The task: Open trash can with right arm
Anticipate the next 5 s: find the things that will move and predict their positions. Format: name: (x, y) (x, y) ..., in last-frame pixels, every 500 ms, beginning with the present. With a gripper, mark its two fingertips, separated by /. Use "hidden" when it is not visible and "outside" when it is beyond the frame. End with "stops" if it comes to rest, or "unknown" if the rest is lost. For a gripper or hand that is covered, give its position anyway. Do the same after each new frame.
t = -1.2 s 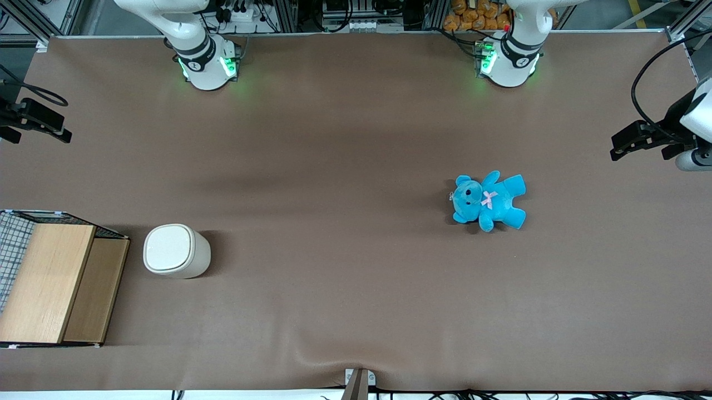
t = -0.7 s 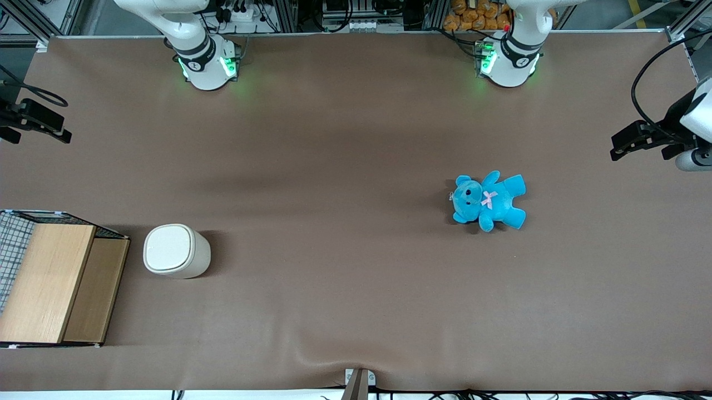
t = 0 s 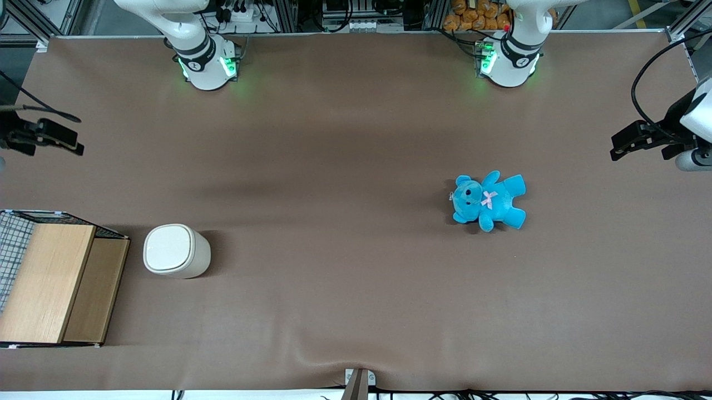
gripper: (38, 151)/(81, 151) (74, 176)/(96, 176) (99, 199)/(102, 199) (125, 219)/(125, 219) (133, 237)/(133, 237) (141, 246)/(141, 246) (145, 250)/(146, 250) stops

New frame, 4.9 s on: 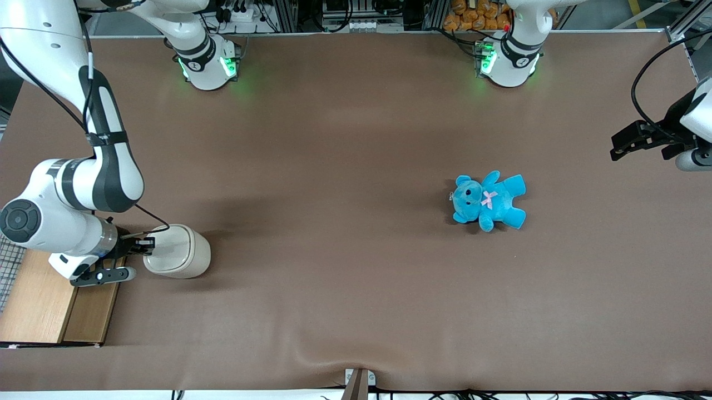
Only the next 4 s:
gripper: (150, 252)/(150, 252) (149, 252)/(150, 252) (146, 248)/(146, 248) (155, 234)/(155, 234) (168, 222)/(183, 222) (124, 209)/(162, 209) (74, 169)/(118, 168) (54, 136)/(100, 136) (36, 138)/(82, 139)

